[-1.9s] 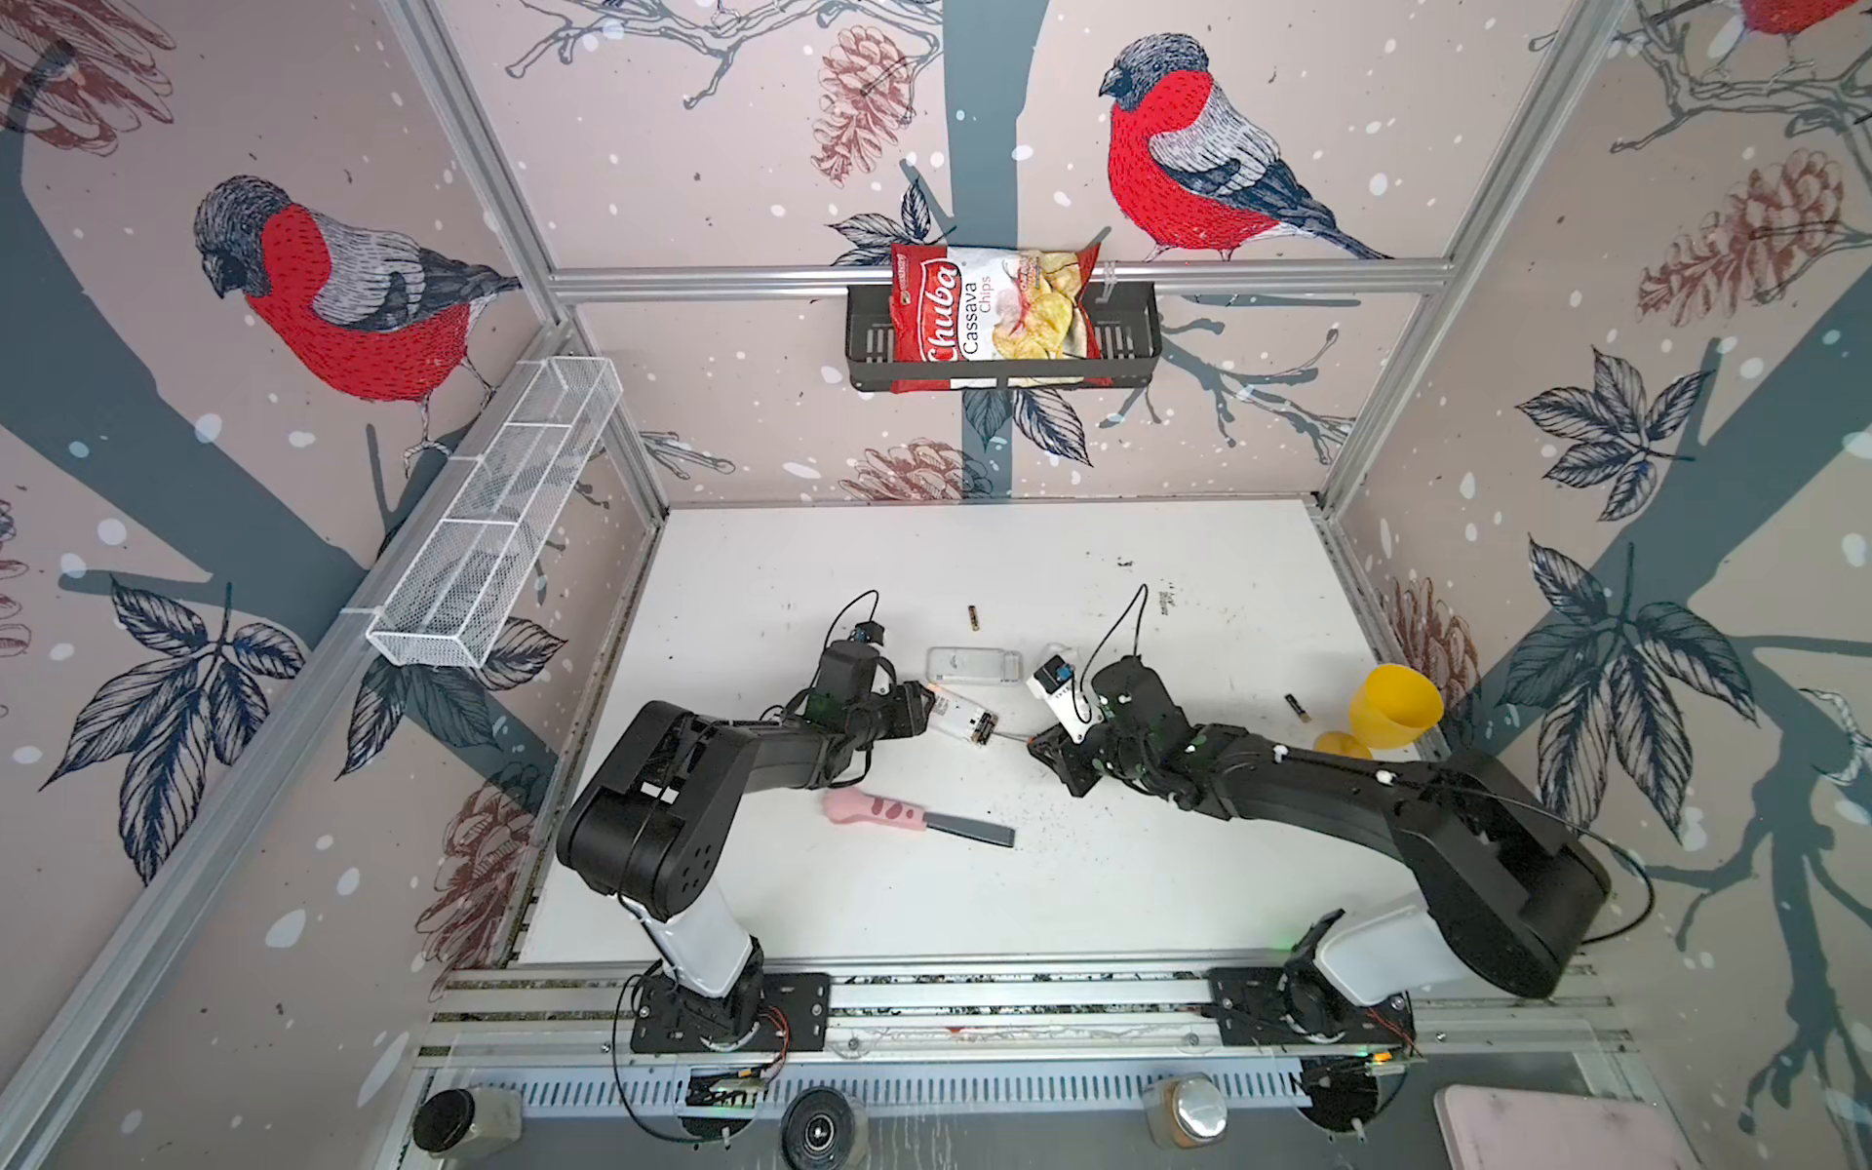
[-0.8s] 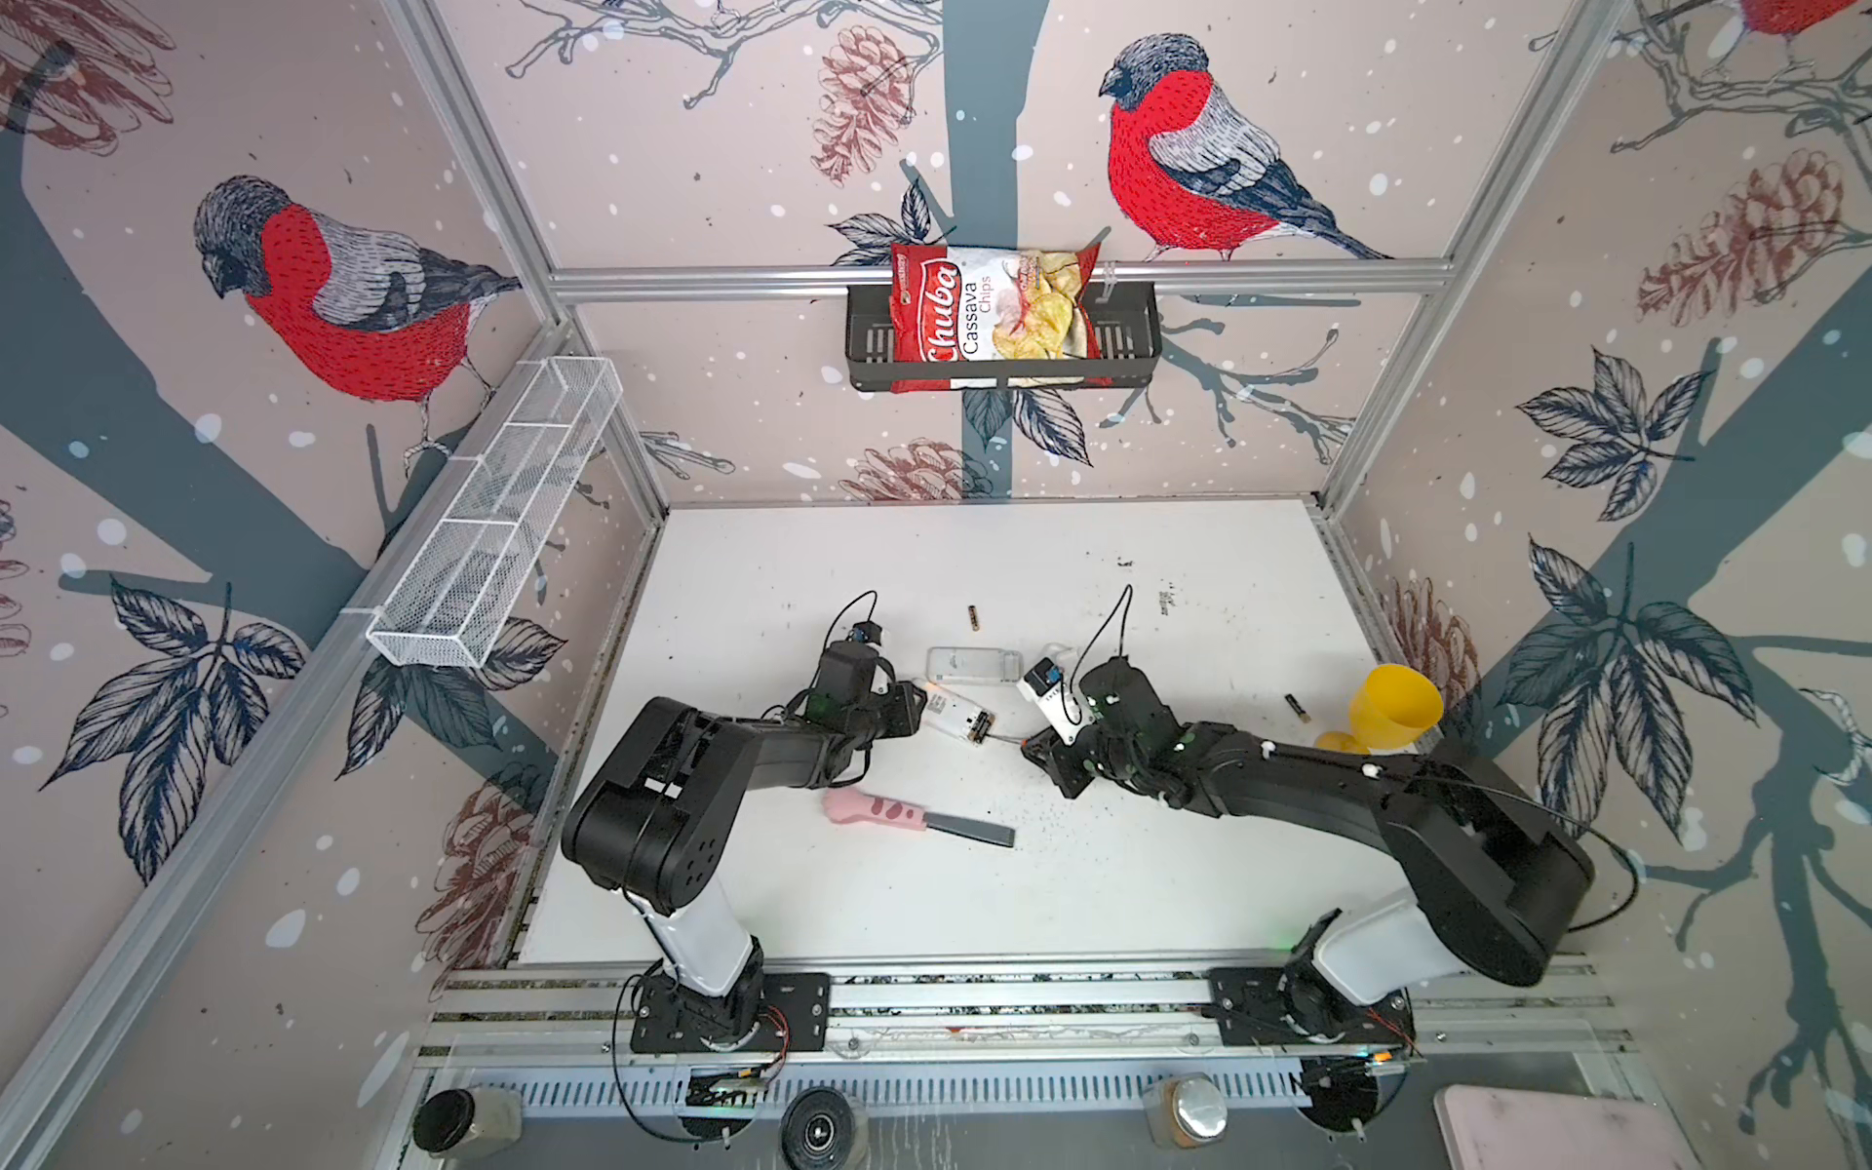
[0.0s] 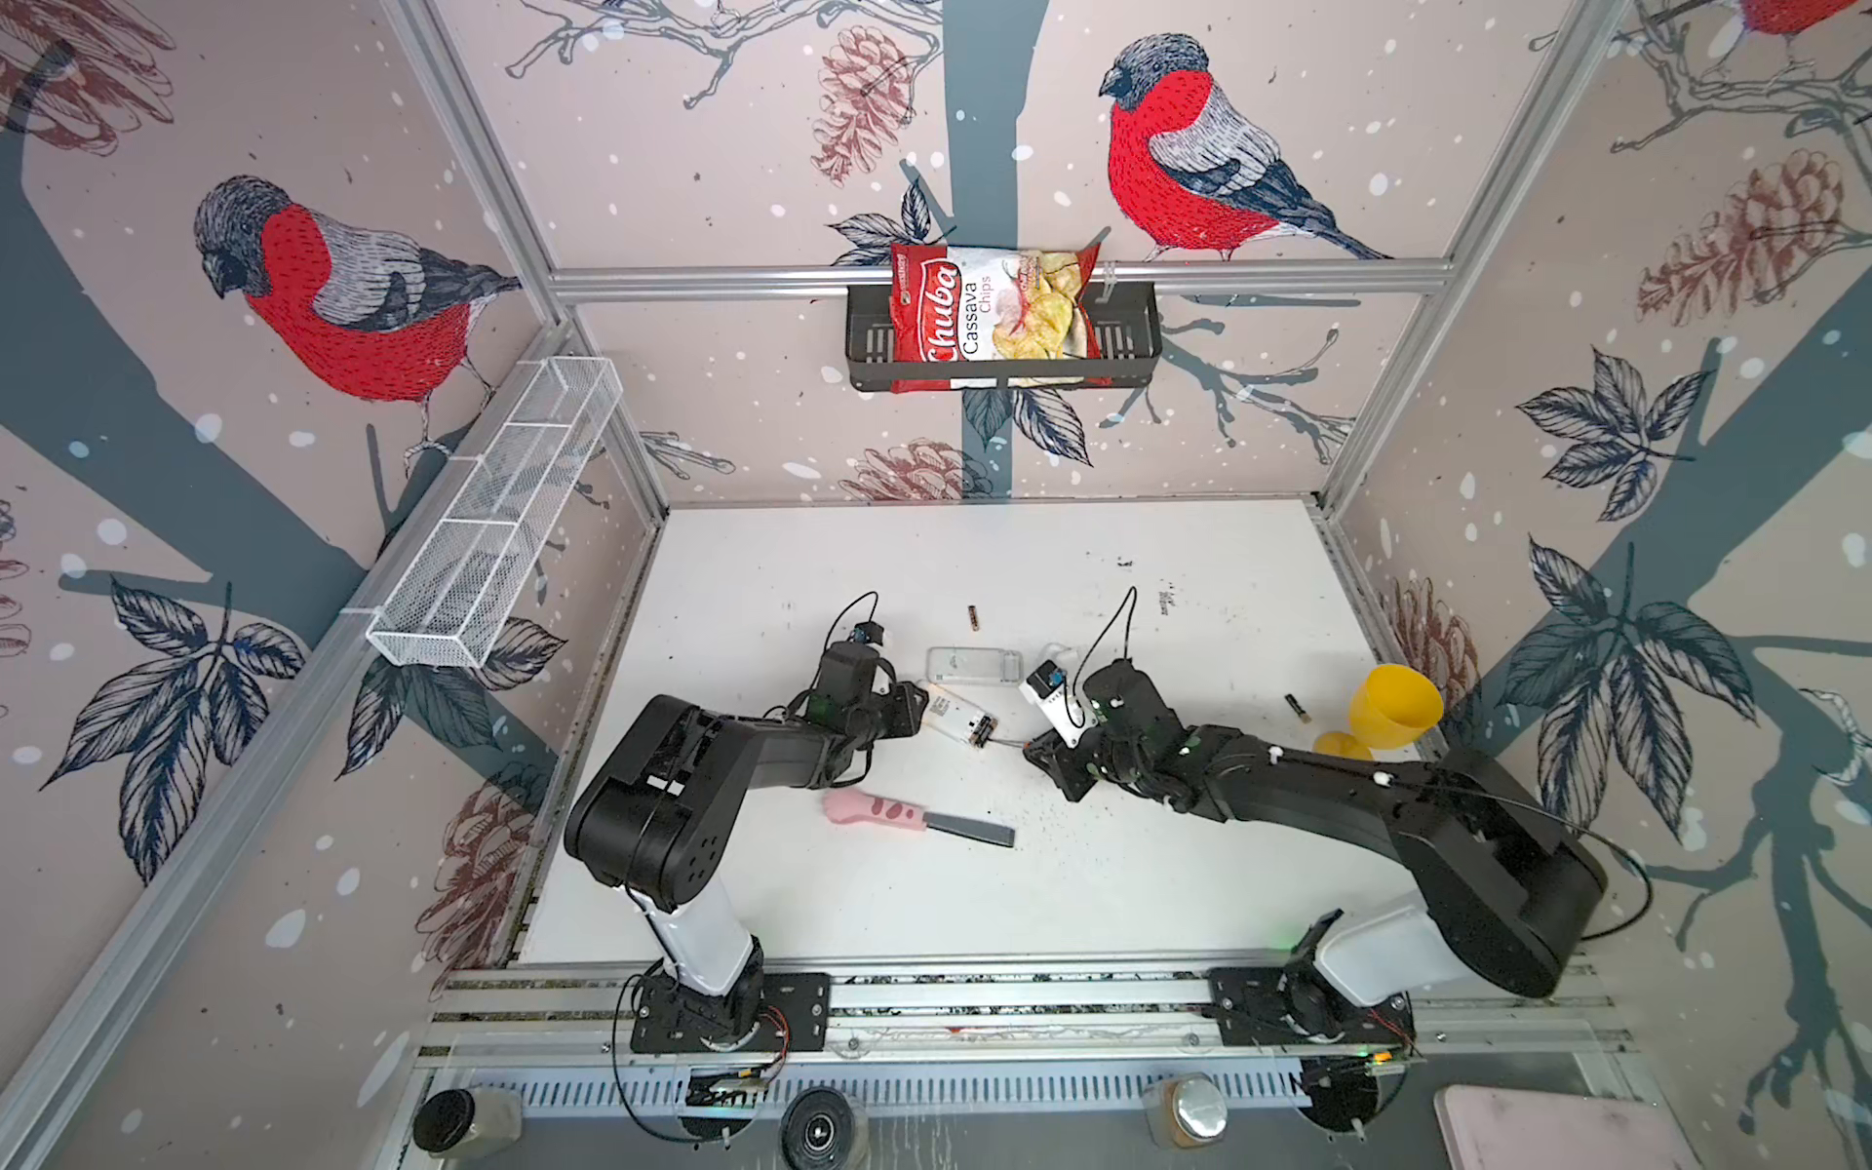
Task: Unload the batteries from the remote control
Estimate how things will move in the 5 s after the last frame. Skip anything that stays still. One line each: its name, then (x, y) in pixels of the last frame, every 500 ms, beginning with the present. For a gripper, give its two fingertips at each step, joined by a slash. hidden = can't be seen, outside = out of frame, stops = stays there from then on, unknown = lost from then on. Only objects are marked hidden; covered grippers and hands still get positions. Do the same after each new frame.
small black battery: (986, 722) (989, 725) (989, 725) (989, 725) (989, 723) (989, 722) (989, 720) (987, 714) (1000, 687) stops

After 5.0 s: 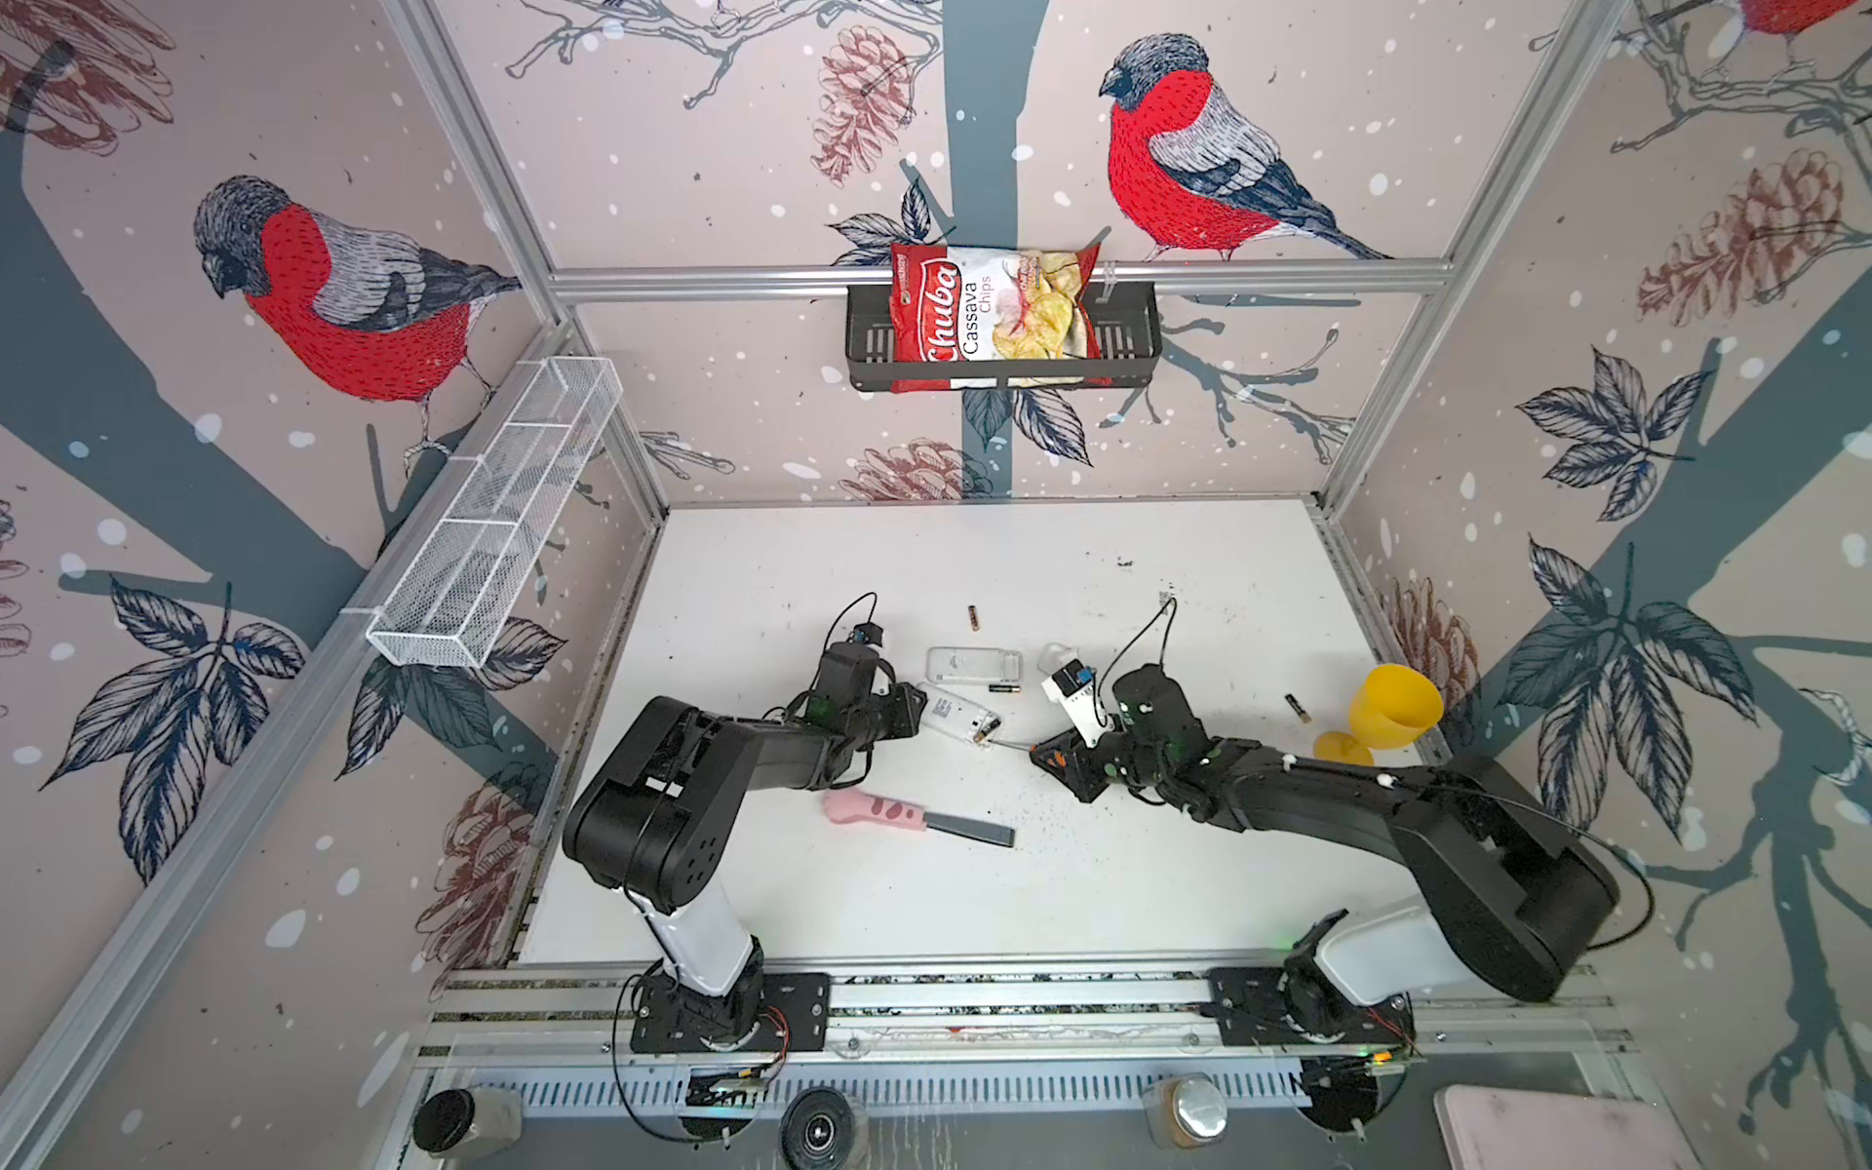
orange-handled screwdriver: (1038, 749) (1031, 742) (1028, 728) (1034, 726) (1044, 717) (1054, 699) (1056, 680) (1046, 684) (1044, 693) (1041, 708) (1044, 710)
small black battery: (986, 728) (988, 724) (987, 715) (994, 709) (1007, 700) stops
robot's left gripper: (909, 702)/(926, 700) (909, 703)/(926, 701) (909, 703)/(926, 701) (910, 703)/(927, 701) (910, 704)/(927, 702) (884, 708)/(939, 701) (881, 689)/(941, 685) (866, 696)/(929, 691) (864, 701)/(927, 697) (862, 701)/(925, 696) (849, 649)/(914, 641)
robot's right gripper: (1032, 758)/(1040, 751) (1024, 750)/(1033, 744) (1023, 735)/(1032, 729) (1028, 731)/(1037, 725) (1036, 723)/(1045, 718) (1064, 697)/(1074, 693) (1046, 678)/(1057, 676) (1044, 689)/(1056, 687) (1041, 700)/(1053, 698) (1029, 704)/(1053, 700) (1041, 654)/(1079, 649)

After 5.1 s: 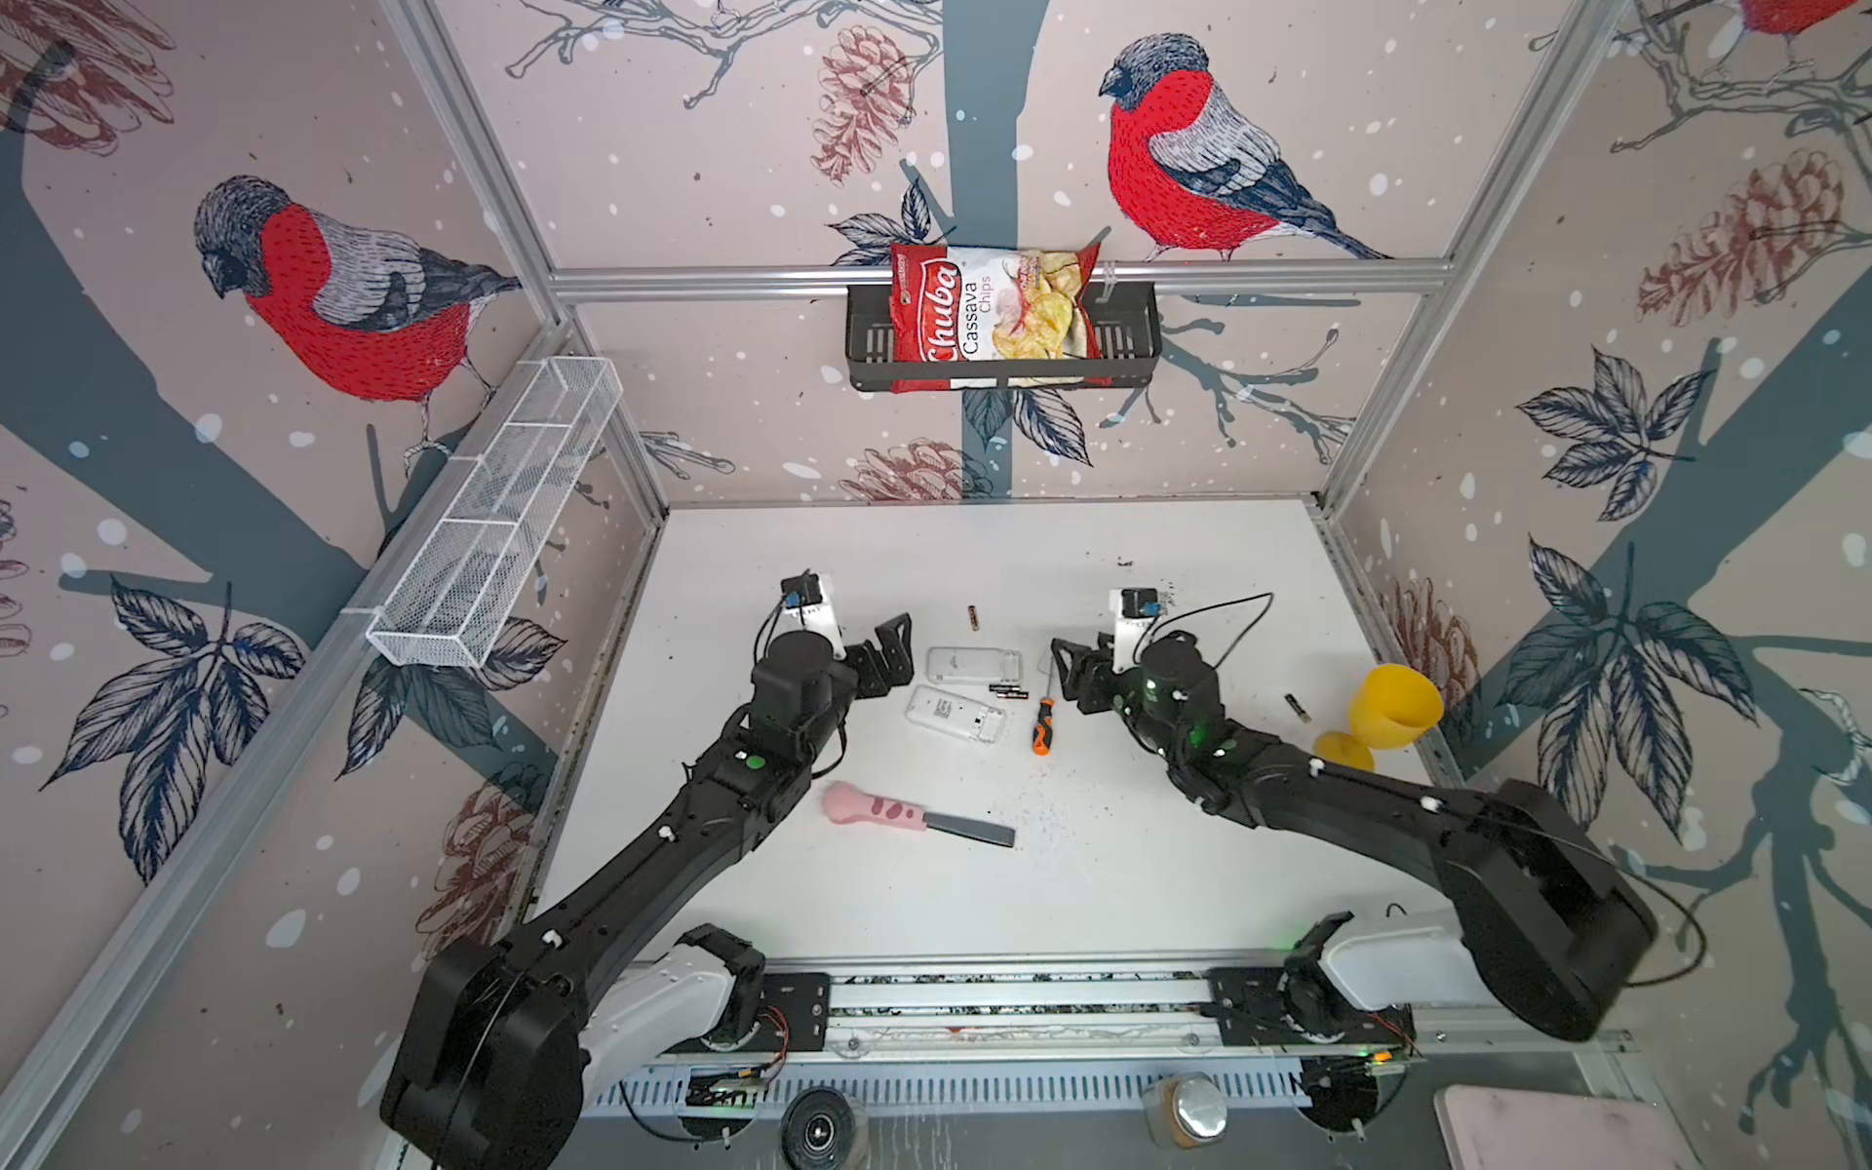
robot's left gripper: (838, 626)/(904, 615) (792, 587)/(868, 581) (735, 608)/(808, 598) (721, 660)/(792, 653) (710, 684)/(781, 672) (706, 670)/(778, 654) stops
robot's right gripper: (1057, 641)/(1099, 636) (1163, 602)/(1230, 612) (1198, 628)/(1272, 637) (1259, 652)/(1335, 678) (1253, 661)/(1331, 683) (1255, 635)/(1329, 654) stops

